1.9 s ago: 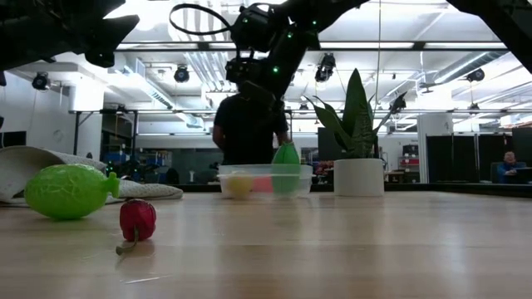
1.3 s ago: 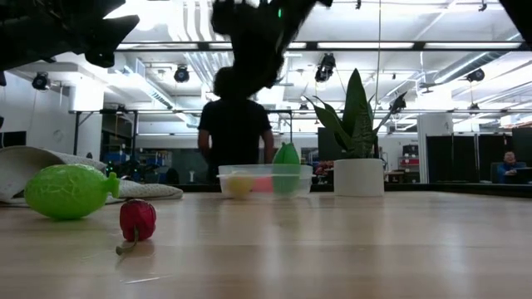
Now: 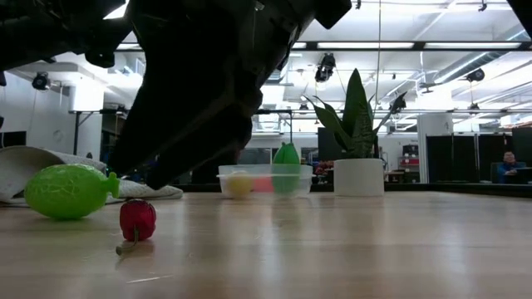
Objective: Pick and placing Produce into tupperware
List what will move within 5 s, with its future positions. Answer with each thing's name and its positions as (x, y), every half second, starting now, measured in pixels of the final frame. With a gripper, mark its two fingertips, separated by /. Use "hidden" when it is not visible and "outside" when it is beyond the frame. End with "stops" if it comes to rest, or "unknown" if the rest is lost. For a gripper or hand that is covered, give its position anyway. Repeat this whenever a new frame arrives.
small red pepper: (137, 222) (137, 222) (137, 222) (137, 222) (140, 220) (157, 198) (209, 122) (234, 130) (250, 159) (258, 181) hidden
robot's right gripper: (120, 167)/(151, 183) (95, 208)/(135, 216) (104, 238)/(139, 238) (119, 245)/(150, 242) (138, 253)/(155, 250) (151, 239)/(152, 239) (208, 107)/(208, 107) (234, 132)/(235, 132) (246, 153)/(247, 153) (243, 153)/(249, 151) (205, 128)/(211, 130)

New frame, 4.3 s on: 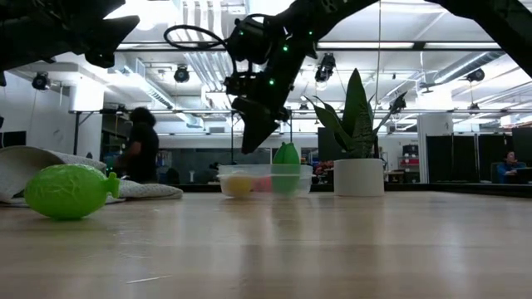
robot's left gripper: (136, 22)/(125, 9) (135, 22)/(125, 9) (136, 22)/(125, 9) (135, 22)/(125, 9) (136, 23)/(126, 10) (136, 24)/(125, 10) (136, 24)/(125, 10) (138, 27)/(128, 14) (143, 22)/(131, 7) (175, 26)/(162, 15) (146, 104)/(129, 96)
robot's right gripper: (244, 153)/(248, 152) (227, 142)/(233, 143) (166, 72)/(167, 83) outside/(114, 14) outside outside outside (422, 27)/(422, 27) (418, 57)/(418, 57) stops

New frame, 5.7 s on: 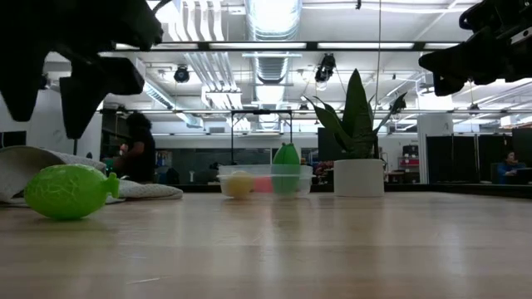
light green toy melon: (69, 192) (69, 192) (69, 192) (69, 192) (69, 192) (72, 192) (74, 192) (86, 190) (94, 183) (173, 137) (209, 146)
robot's left gripper: (95, 120)/(60, 105) (93, 126)/(65, 110) (93, 135)/(70, 124) (105, 144)/(75, 131) (97, 182)/(61, 182) (105, 190)/(70, 195) (119, 191)/(87, 196) (124, 190)/(102, 195) (123, 179)/(98, 184) (186, 136)/(171, 141) (244, 111)/(239, 117)

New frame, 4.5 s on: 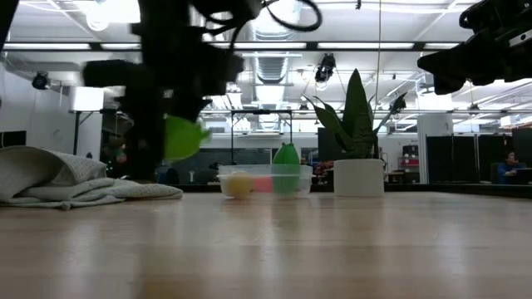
light green toy melon: (173, 137) (209, 146) (246, 156) (269, 164) (271, 170) (274, 176) stops
robot's left gripper: (186, 136)/(171, 141) (244, 111)/(239, 117) (254, 114)/(254, 118) (253, 115)/(254, 122) (265, 64)/(268, 64) outside outside outside outside (126, 29)/(126, 29) (123, 60)/(123, 60)

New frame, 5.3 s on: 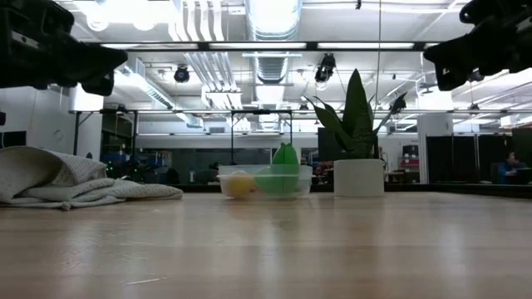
robot's left gripper: (123, 59)/(123, 59) (126, 66)/(126, 66) (126, 67)/(126, 67) (128, 75)/(128, 75) stops
robot's right gripper: (424, 54)/(424, 54) (424, 68)/(424, 68) (422, 71)/(422, 71) stops

